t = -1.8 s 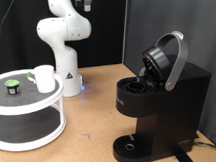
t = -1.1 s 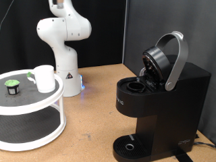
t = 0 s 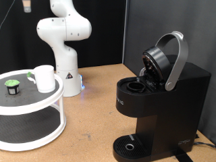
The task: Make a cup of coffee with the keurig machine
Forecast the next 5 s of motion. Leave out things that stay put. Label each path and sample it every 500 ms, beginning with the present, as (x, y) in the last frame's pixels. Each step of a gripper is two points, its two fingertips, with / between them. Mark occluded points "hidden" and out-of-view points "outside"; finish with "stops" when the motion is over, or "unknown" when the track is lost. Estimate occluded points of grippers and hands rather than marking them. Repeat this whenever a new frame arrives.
robot gripper: (28, 12)/(26, 8) (17, 12)/(16, 8) (22, 14)/(12, 9) (23, 19)/(7, 14) (20, 29)/(4, 24) (16, 39)/(2, 35) (15, 49)/(0, 45) (18, 59)/(0, 55) (20, 70)/(0, 65) (22, 78)/(0, 73) (22, 83)/(1, 78)

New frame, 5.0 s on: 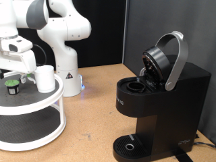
robot gripper: (22, 83)/(1, 78) (22, 85)/(1, 80) (18, 84)/(3, 81) (12, 83)/(8, 82) (12, 83)/(8, 82) (13, 83)/(7, 82) (17, 83)/(4, 80) (19, 79)/(0, 75) (17, 73)/(0, 69) (18, 77)/(0, 73) (20, 83)/(2, 78)

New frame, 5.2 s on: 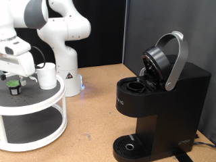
black coffee pod with green lid: (14, 87) (14, 87) (14, 88) (14, 87) (10, 79) (8, 70) (19, 67) (34, 61) (50, 56) (60, 55) (73, 45)
robot gripper: (23, 85)/(3, 80) (26, 88)/(6, 82) (24, 87)/(9, 83) (22, 86)/(9, 82) (19, 77)/(5, 74) (16, 68)/(2, 66) (27, 64)/(15, 62) (39, 56)/(31, 56) (53, 51)/(46, 51) (63, 50)/(56, 50) (76, 40)/(69, 41)

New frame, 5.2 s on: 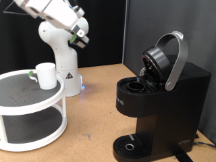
black coffee pod with green lid: (79, 40) (96, 41) (109, 45) (113, 51) (116, 54) (124, 64) (129, 73) (133, 81) (134, 84) stops
robot gripper: (82, 35)/(75, 36) (101, 35)/(93, 36) (114, 40)/(105, 40) (118, 46)/(109, 46) (121, 50)/(113, 49) (130, 62)/(121, 60) (136, 73)/(127, 69) (139, 83)/(130, 77) (142, 87)/(131, 79) (145, 88)/(129, 78) (147, 84)/(129, 73)

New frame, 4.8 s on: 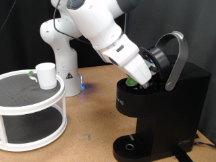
robot gripper: (146, 87)/(129, 76) (149, 79)/(131, 69) (144, 79)/(126, 69) (144, 81)/(126, 69) (145, 81)/(127, 70) (147, 81)/(129, 70) (146, 79)/(130, 71) (141, 79)/(126, 71) (137, 74)/(122, 66) (133, 53)/(119, 49) (136, 38)/(122, 35)

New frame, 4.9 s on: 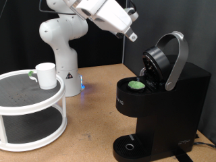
keurig lid with silver handle: (165, 61) (165, 61) (165, 61) (165, 61) (165, 61) (165, 61) (165, 61) (165, 61) (165, 61) (162, 61) (159, 61)
robot gripper: (135, 39)/(121, 36) (141, 34)/(127, 31) (164, 26)/(146, 24) (177, 24)/(158, 22) (188, 21)/(170, 20) (192, 26)/(184, 25) (194, 31)/(190, 30) (192, 34)/(189, 33) (191, 36)/(188, 35) (183, 35)/(180, 34) (175, 34)/(172, 33)

